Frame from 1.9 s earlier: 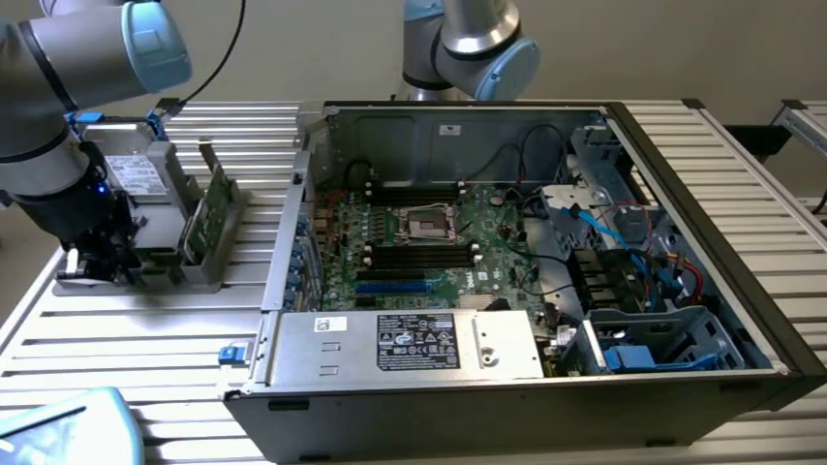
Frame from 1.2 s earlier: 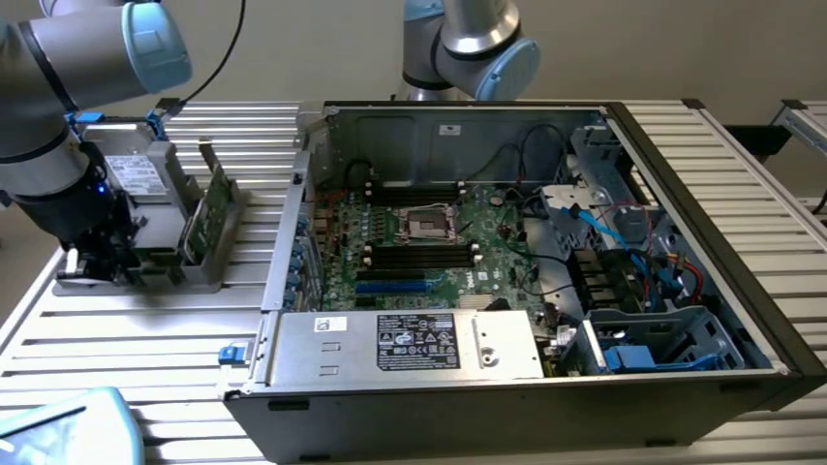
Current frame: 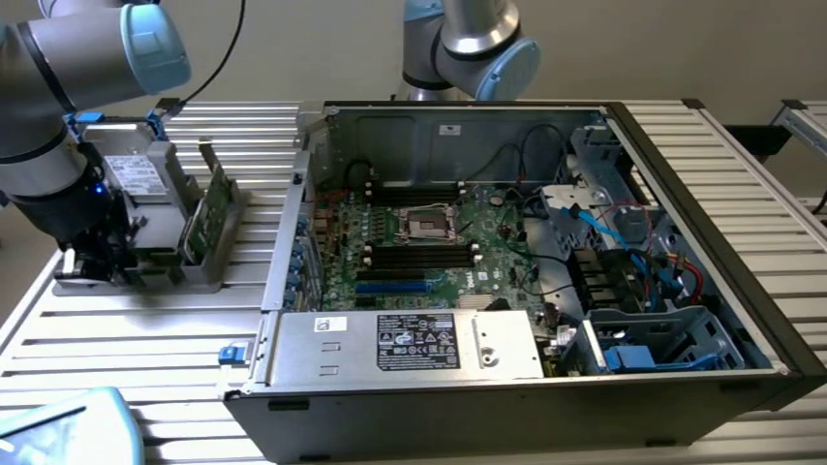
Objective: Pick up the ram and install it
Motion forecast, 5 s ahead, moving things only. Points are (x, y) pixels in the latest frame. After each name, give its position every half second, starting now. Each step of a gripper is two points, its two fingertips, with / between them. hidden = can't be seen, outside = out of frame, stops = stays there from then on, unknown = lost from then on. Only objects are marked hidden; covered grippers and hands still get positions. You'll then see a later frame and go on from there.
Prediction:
green RAM stick: (119, 269) (119, 269) (119, 269) (120, 270) (120, 270) (120, 270) (119, 268) (117, 267) (115, 265) (111, 261) (106, 256)
gripper: (126, 266)/(121, 282) (126, 266)/(121, 282) (125, 270)/(122, 278) (124, 272)/(123, 275) (124, 272)/(123, 275) (124, 272)/(123, 275) (124, 272)/(123, 275) (121, 269)/(120, 272) (119, 267)/(118, 269) (116, 263)/(115, 266) (111, 256)/(110, 259)

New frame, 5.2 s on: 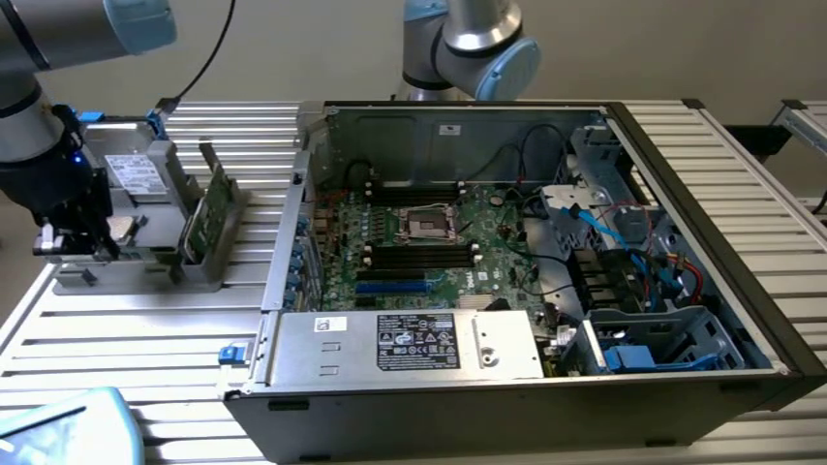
green RAM stick: (103, 254) (98, 249) (90, 238) (81, 225) (82, 213) (83, 201) (81, 192) (82, 174) (90, 171) (99, 171) (108, 171)
gripper: (108, 253)/(107, 256) (103, 248)/(102, 250) (99, 237)/(98, 240) (94, 224)/(93, 226) (97, 210)/(96, 213) (99, 199)/(97, 202) (99, 188)/(97, 191) (102, 173)/(101, 176) (110, 169)/(109, 172) (119, 169)/(118, 172) (130, 172)/(129, 174)

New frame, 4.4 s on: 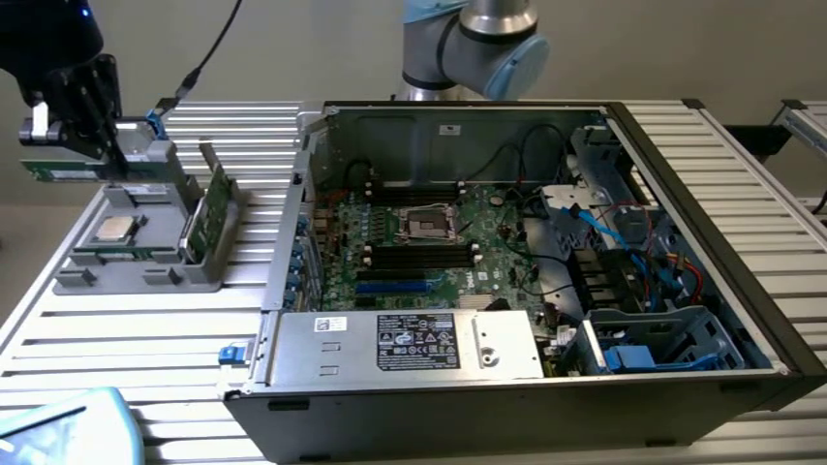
green RAM stick: (97, 171) (106, 171) (115, 170) (120, 163) (129, 156) (138, 151) (148, 146) (158, 142) (174, 139) (192, 137) (209, 135)
gripper: (118, 169)/(116, 172) (128, 171)/(126, 174) (135, 168)/(134, 171) (141, 161)/(140, 164) (150, 155)/(149, 158) (160, 148)/(160, 152) (172, 143)/(171, 146) (183, 139)/(183, 142) (197, 136)/(196, 139) (210, 132)/(209, 135) (226, 128)/(226, 131)

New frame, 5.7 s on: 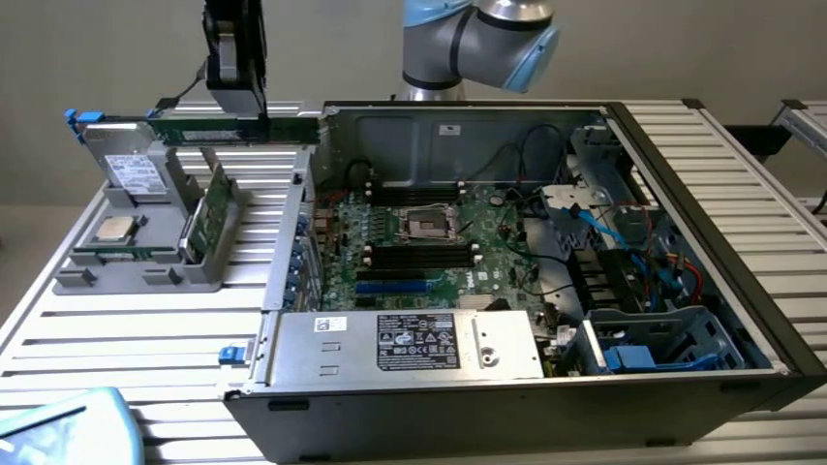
green RAM stick: (234, 132) (262, 132) (290, 133) (316, 133) (336, 135) (349, 137) (362, 140) (388, 145) (416, 151) (434, 158) (443, 163)
gripper: (260, 130)/(260, 133) (287, 131)/(287, 134) (314, 132)/(314, 135) (339, 131)/(340, 135) (358, 133)/(358, 136) (368, 135)/(369, 138) (381, 139)/(381, 142) (406, 143)/(407, 146) (430, 149)/(431, 152) (449, 156)/(450, 159) (460, 161)/(461, 164)

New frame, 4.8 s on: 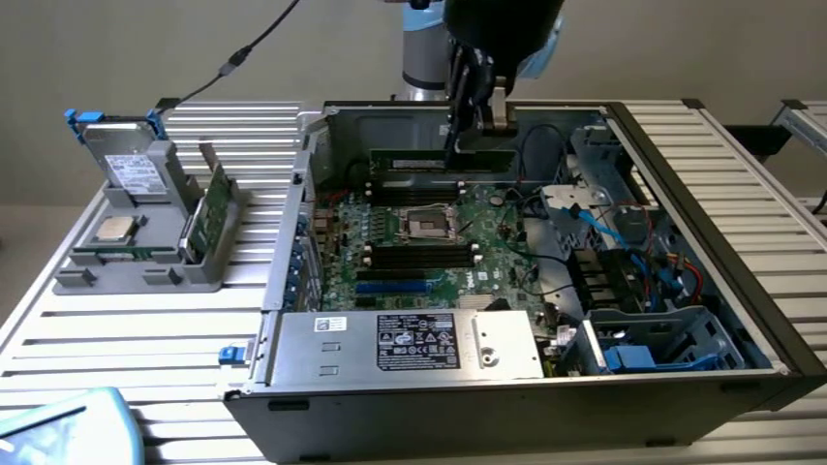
gripper: (457, 160)/(457, 163) (461, 163)/(462, 166) (458, 165)/(458, 168) (454, 168)/(454, 171) (453, 166)/(454, 169) (451, 161)/(452, 164) (452, 166)/(453, 169) (451, 166)/(451, 169) (449, 169)/(449, 171) stops

